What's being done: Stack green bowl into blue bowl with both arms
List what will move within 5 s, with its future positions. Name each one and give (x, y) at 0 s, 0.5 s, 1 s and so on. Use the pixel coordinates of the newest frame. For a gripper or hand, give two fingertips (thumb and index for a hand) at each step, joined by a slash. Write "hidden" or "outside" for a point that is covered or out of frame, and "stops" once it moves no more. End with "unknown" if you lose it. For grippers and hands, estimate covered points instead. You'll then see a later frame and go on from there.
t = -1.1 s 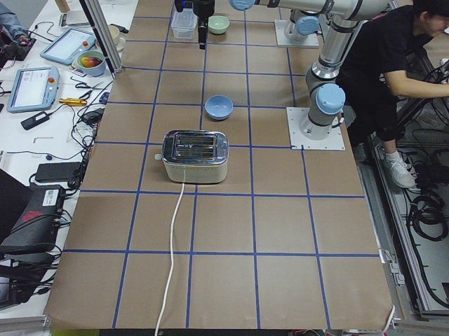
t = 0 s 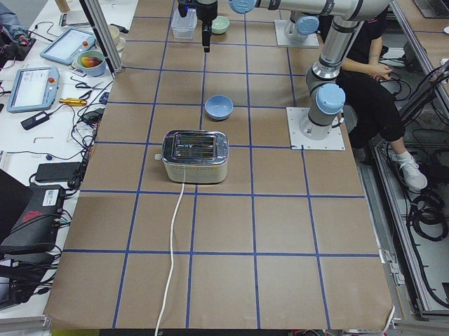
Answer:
blue bowl: (219, 108) (219, 108) (219, 108) (218, 101) (217, 86) (216, 71) (217, 66) (217, 65) (216, 66) stops
green bowl: (218, 24) (218, 24) (218, 24) (218, 24) hidden hidden hidden hidden hidden (210, 31) (211, 37)
robot gripper: (207, 52)/(207, 49) (212, 72)/(211, 69) (217, 92)/(216, 89) (219, 97)/(218, 93) (217, 81)/(217, 78) (216, 65)/(216, 62) (216, 60)/(216, 57) (214, 58)/(214, 56) (209, 59)/(209, 56) (204, 60)/(204, 57) (203, 60)/(205, 57)
human hand: (389, 69)/(390, 76) (388, 70)/(387, 78) (387, 71)/(385, 80) (385, 72)/(382, 81) (384, 72)/(381, 81) (383, 71)/(379, 81) (385, 69)/(383, 78) (386, 69)/(385, 77) (385, 71)/(383, 80) (384, 73)/(382, 83) (384, 74)/(381, 84)

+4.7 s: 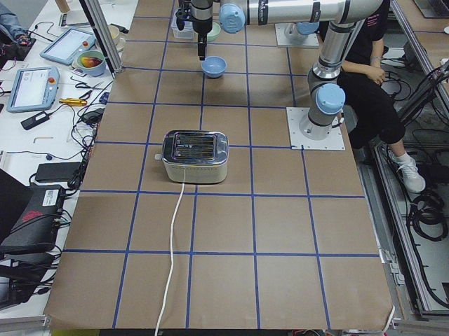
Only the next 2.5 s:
green bowl: (210, 31) (211, 42) (213, 54) (214, 64) stops
robot gripper: (202, 60)/(202, 57) (205, 59)/(206, 56) (207, 59)/(211, 56) (209, 58)/(214, 56) (209, 58)/(210, 55) (209, 58)/(209, 55)

